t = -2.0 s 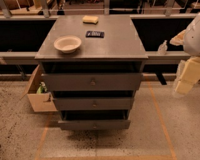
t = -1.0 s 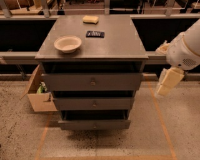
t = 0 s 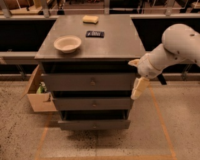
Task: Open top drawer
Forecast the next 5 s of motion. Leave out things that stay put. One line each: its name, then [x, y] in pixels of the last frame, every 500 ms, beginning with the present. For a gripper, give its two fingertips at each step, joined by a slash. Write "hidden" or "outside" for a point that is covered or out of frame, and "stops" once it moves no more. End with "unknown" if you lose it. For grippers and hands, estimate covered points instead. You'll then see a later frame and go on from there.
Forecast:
gray wooden drawer with knob: [92, 69] [92, 69] [92, 69] [92, 69] [92, 69] [92, 71] [92, 76] stops
robot gripper: [128, 63]/[133, 98] [125, 66]/[131, 100] [121, 69]/[128, 101] [121, 69]/[129, 99] [120, 70]/[126, 94] [120, 74]/[123, 89] [120, 82]/[121, 87] [119, 84]/[121, 89] [118, 80]/[120, 82] [115, 68]/[122, 85] [114, 68]/[120, 83]

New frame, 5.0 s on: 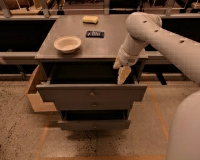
gray wooden drawer with knob: [92, 77] [92, 77] [92, 77] [92, 77] [92, 77] [92, 78] [92, 81] [92, 84] [91, 89] [91, 93] [91, 96]
robot gripper: [114, 68]/[120, 83] [115, 72]/[118, 77] [116, 75]/[117, 77] [114, 78]/[116, 79] [113, 80]/[114, 82] [113, 83]/[114, 85] [112, 87]/[114, 89] [111, 93]/[113, 95] [112, 99]/[113, 101] [111, 104]/[113, 107] [111, 109]/[113, 112]

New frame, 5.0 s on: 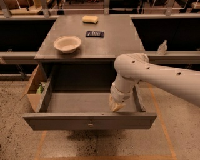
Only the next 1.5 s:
robot gripper: [111, 109]/[113, 112] [110, 110]/[112, 112] [114, 99]/[115, 101] [116, 90]/[117, 92]

